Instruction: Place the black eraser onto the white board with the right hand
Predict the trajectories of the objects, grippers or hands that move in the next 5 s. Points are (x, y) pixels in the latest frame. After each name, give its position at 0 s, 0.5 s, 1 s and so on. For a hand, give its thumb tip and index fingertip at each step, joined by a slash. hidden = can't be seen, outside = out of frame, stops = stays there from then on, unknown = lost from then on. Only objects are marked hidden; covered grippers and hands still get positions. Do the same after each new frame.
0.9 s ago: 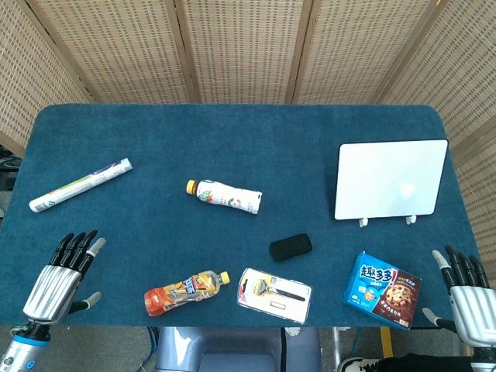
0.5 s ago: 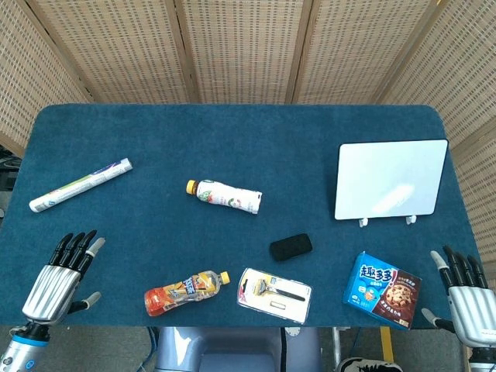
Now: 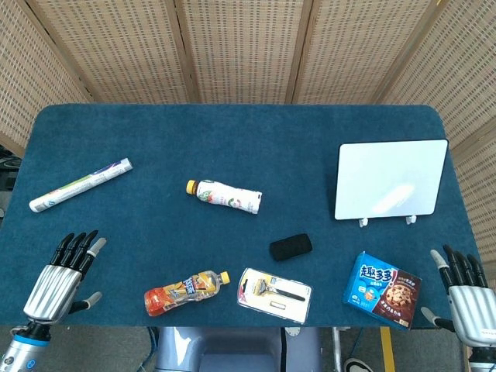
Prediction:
right hand: (422, 308)/(432, 251) (415, 298)/(424, 251) (379, 284)/(377, 239) (334, 274)/(322, 235) (304, 268)/(292, 231) (294, 270)/(281, 233) (293, 266)/(279, 229) (298, 263)/(283, 228) (299, 263)/(285, 229) (296, 263)/(283, 231) (295, 263)/(285, 235)

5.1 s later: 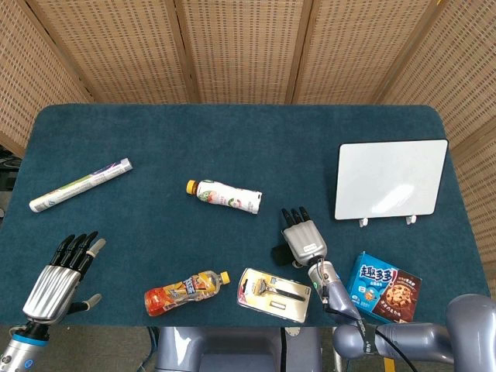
black eraser: (292, 252) (297, 250) (311, 236) (354, 212) (381, 191) (383, 182) (381, 180) (377, 178) stops
right hand: (295, 263)/(285, 236) (299, 261)/(290, 234) (310, 248)/(303, 221) (348, 225)/(353, 197) (376, 202)/(388, 179) (378, 195)/(391, 171) (378, 195)/(389, 169) (376, 193)/(386, 168) (374, 193)/(385, 167) (372, 193)/(383, 167) (372, 194)/(381, 165)

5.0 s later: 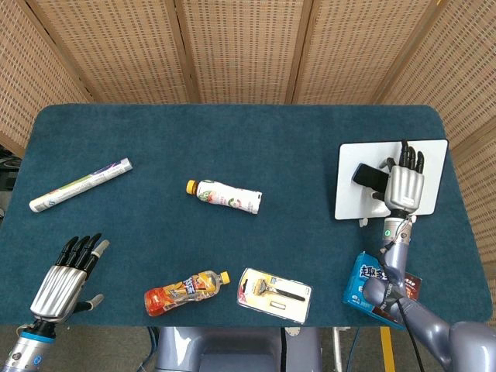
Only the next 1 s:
right hand: (372, 194)/(381, 165) (374, 195)/(395, 143) (385, 198)/(419, 149)

